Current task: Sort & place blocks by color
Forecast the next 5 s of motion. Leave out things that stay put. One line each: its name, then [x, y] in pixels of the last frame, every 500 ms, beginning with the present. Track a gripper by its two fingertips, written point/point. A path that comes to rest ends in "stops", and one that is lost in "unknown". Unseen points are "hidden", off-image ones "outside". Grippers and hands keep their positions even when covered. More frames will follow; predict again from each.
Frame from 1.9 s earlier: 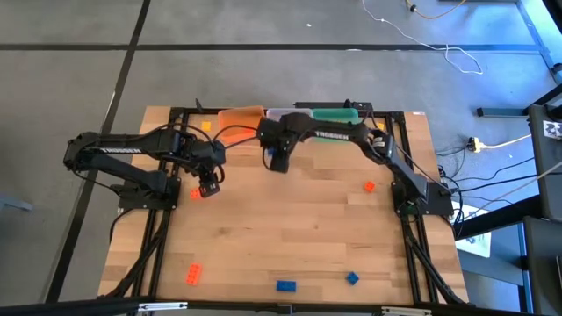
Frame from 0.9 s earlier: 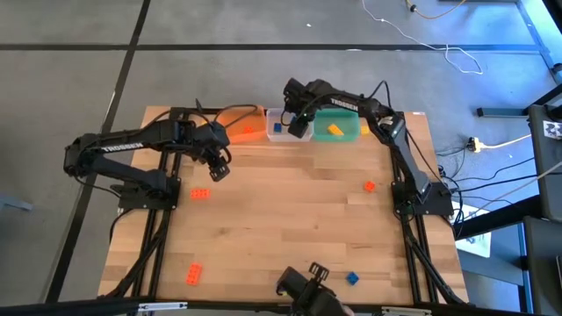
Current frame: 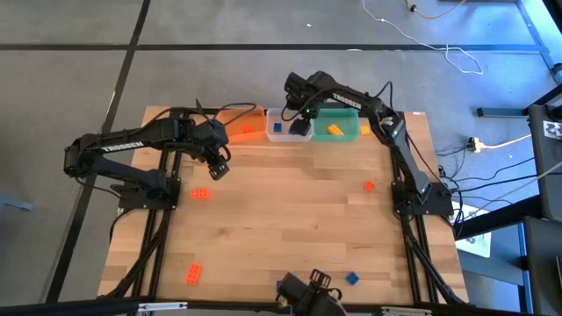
long orange block: [199, 193] [199, 193] [199, 193] [199, 193] [199, 193] [199, 193] [199, 193] [199, 194] [205, 193] [220, 177] [229, 130]
robot's left gripper: [220, 153]/[225, 162] [222, 159]/[226, 168] [217, 169]/[220, 179] [213, 174]/[220, 183] [207, 183]/[214, 191] [198, 190]/[203, 199] [194, 188]/[199, 197] [196, 189]/[200, 198] [203, 191]/[206, 197] [224, 169]/[228, 174] [234, 119]/[238, 124]
robot's right gripper: [301, 130]/[307, 120] [293, 152]/[294, 139] [295, 181]/[295, 167] [305, 175]/[304, 159] [312, 171]/[309, 154] [313, 171]/[309, 154] [313, 171]/[308, 154] [313, 171]/[308, 154] [313, 171]/[308, 154] [312, 158]/[310, 142] [308, 147]/[308, 131]

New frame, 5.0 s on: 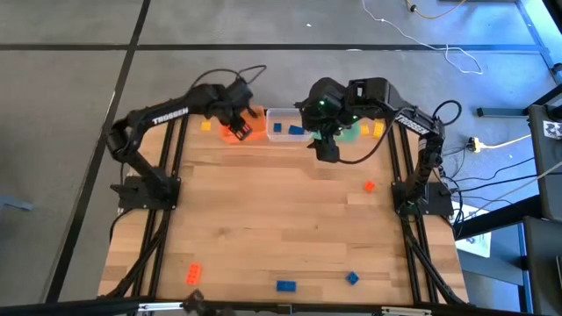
small orange block: [369, 186] [369, 186] [369, 186] [369, 186] [369, 186] hidden hidden hidden hidden hidden [321, 159]
robot's left gripper: [234, 119]/[238, 124] [235, 120]/[239, 125] [235, 121]/[241, 127] [236, 107]/[242, 116] [239, 125]/[244, 136] [242, 136]/[247, 146] [242, 136]/[247, 147] [242, 136]/[247, 146] [242, 136]/[247, 146] [243, 138]/[248, 148] [248, 145]/[250, 157]
robot's right gripper: [308, 147]/[308, 131] [305, 144]/[305, 127] [305, 144]/[305, 127] [313, 152]/[313, 137] [344, 171]/[347, 158] [371, 182]/[382, 173] [369, 192]/[379, 183] [366, 189]/[376, 180] [365, 190]/[371, 184] [350, 181]/[355, 177] [315, 162]/[319, 155]

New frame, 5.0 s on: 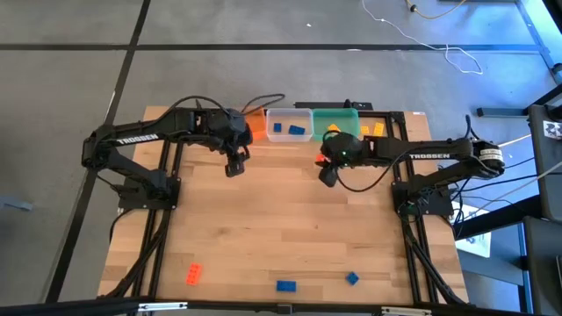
small orange block: [321, 159] [308, 166] [300, 174] [298, 181] [297, 184] [296, 184] [296, 184] [295, 185] [294, 185] [285, 168] hidden
robot's left gripper: [248, 145]/[250, 157] [271, 151]/[266, 163] [290, 164]/[283, 173] [300, 174]/[292, 183] [301, 181]/[293, 188] [300, 180]/[292, 188] [304, 184]/[296, 191] [305, 184]/[300, 189] [302, 183]/[299, 187] [289, 166]/[286, 170] [257, 121]/[258, 126]
robot's right gripper: [315, 162]/[319, 155] [301, 170]/[301, 163] [298, 179]/[297, 172] [295, 189]/[293, 181] [294, 189]/[292, 182] [294, 190]/[292, 182] [294, 191]/[292, 184] [295, 193]/[293, 185] [295, 193]/[292, 182] [310, 179]/[308, 168] [322, 149]/[327, 139]

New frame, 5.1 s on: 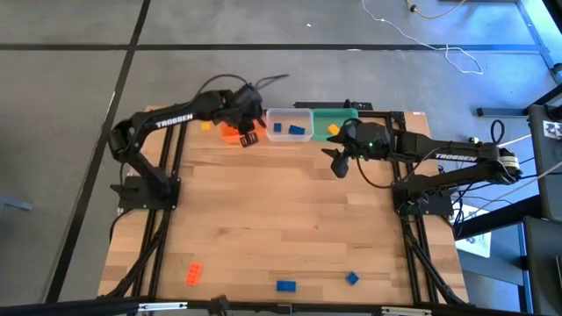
robot's left gripper: [250, 122]/[252, 126] [244, 125]/[247, 128] [243, 127]/[247, 133] [246, 119]/[249, 126] [238, 146]/[240, 155] [238, 146]/[241, 155] [236, 137]/[238, 146] [231, 126]/[234, 135] stops
robot's right gripper: [322, 149]/[327, 139] [322, 149]/[327, 139] [322, 150]/[327, 140] [330, 159]/[334, 148] [345, 148]/[354, 141] [369, 130]/[380, 129] [371, 125]/[382, 127] [375, 128]/[385, 130] [377, 133]/[386, 136] [371, 135]/[381, 136] [364, 127]/[373, 125]

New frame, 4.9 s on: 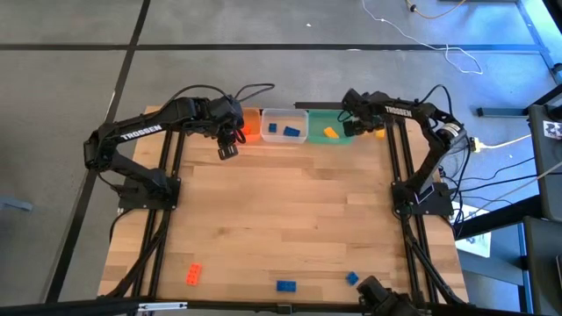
small yellow block: [364, 130] [364, 130] [364, 131] [363, 131] [360, 130] [352, 129] [345, 127] [343, 126] [344, 129] stops
robot's right gripper: [365, 131]/[375, 128] [361, 126]/[371, 126] [360, 130]/[370, 130] [359, 130]/[368, 131] [362, 130]/[368, 130] [362, 119]/[369, 118] [338, 123]/[344, 120] [338, 127]/[343, 124] [340, 125]/[347, 122] [342, 126]/[350, 123] [367, 125]/[377, 123]

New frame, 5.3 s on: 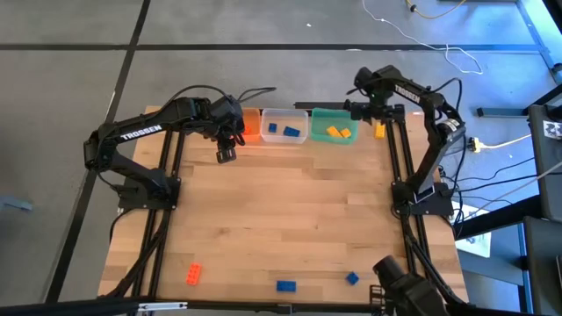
long yellow block: [379, 130] [379, 130] [379, 130] [379, 130] [380, 131] [381, 140] [381, 147] stops
robot's right gripper: [372, 125]/[381, 125] [372, 125]/[381, 128] [382, 131]/[388, 136] [384, 134]/[390, 139] [380, 130]/[386, 135] [379, 136]/[387, 140] [379, 152]/[388, 152] [379, 151]/[388, 151] [369, 141]/[379, 141] [373, 147]/[382, 149] [375, 153]/[384, 154]

